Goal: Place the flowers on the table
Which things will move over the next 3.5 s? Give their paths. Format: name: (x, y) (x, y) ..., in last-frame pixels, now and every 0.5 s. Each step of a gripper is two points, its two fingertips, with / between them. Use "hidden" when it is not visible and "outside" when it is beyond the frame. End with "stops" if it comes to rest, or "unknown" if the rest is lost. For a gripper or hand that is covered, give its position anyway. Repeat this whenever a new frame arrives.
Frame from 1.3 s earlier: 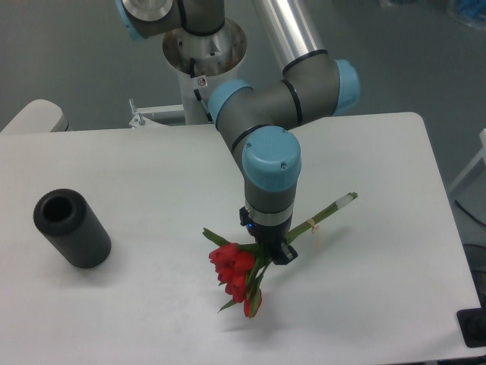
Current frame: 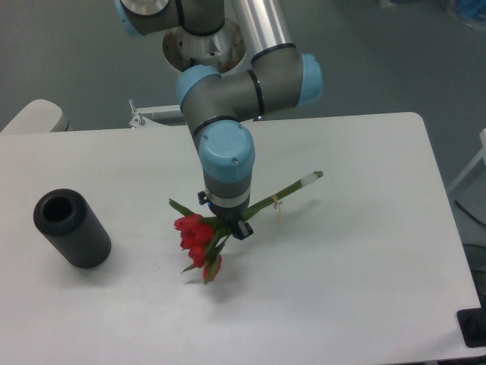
red tulip bouquet: (228, 223) (205, 214) (195, 213) (190, 209) (190, 203) stops
gripper: (232, 229)/(227, 221) (209, 218)/(205, 209) (197, 217)/(190, 201) (203, 228)/(188, 193) (229, 241)/(209, 207) (245, 261)/(223, 226) (277, 281)/(251, 246) (292, 300)/(266, 265)

